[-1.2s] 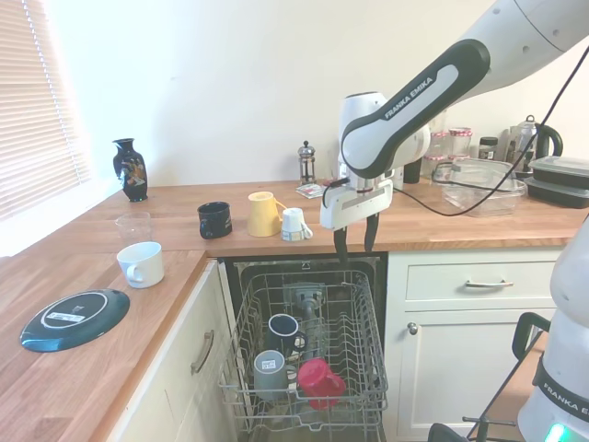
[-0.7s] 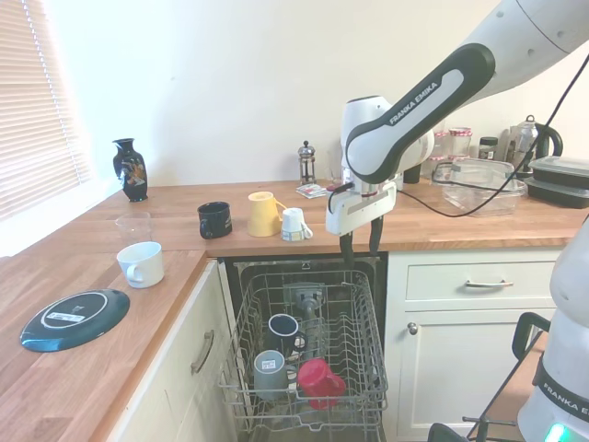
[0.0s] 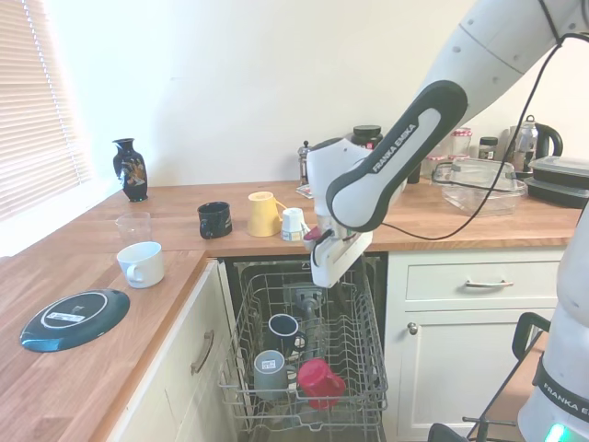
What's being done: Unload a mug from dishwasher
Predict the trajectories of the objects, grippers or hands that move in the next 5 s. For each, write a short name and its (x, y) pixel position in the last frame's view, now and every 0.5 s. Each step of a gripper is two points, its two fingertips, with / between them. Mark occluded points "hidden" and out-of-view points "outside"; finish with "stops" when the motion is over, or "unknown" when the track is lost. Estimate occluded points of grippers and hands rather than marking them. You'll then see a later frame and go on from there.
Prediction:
robot gripper: (345, 313)/(361, 291) (336, 343)/(352, 315) (332, 374)/(345, 344) (332, 381)/(343, 351) (325, 384)/(337, 355) (328, 391)/(338, 360) (332, 394)/(341, 364) (335, 393)/(343, 369) (335, 388)/(340, 374) (335, 384)/(337, 378) (331, 375)/(334, 369)

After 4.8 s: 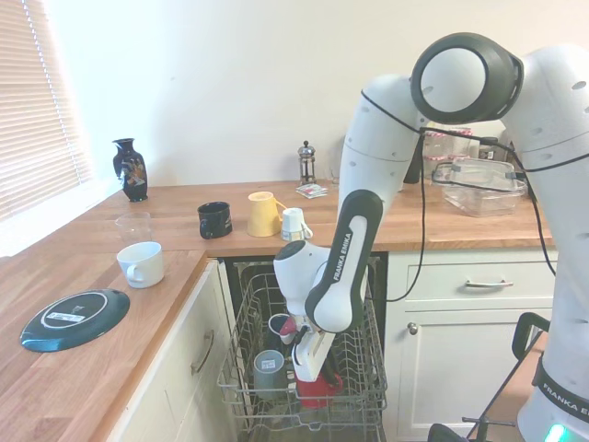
red mug: (317, 383) (312, 372) (312, 339) (315, 296) (327, 261) (343, 230) (359, 216) (371, 213) (375, 211) (375, 216) (375, 217)
robot gripper: (334, 384)/(337, 378) (328, 367)/(330, 361) (329, 335)/(332, 330) (333, 296)/(336, 291) (344, 262)/(349, 258) (359, 231)/(365, 227) (374, 218)/(379, 214) (384, 214)/(390, 210) (389, 213)/(395, 210) (389, 218)/(395, 215) (389, 220)/(395, 217)

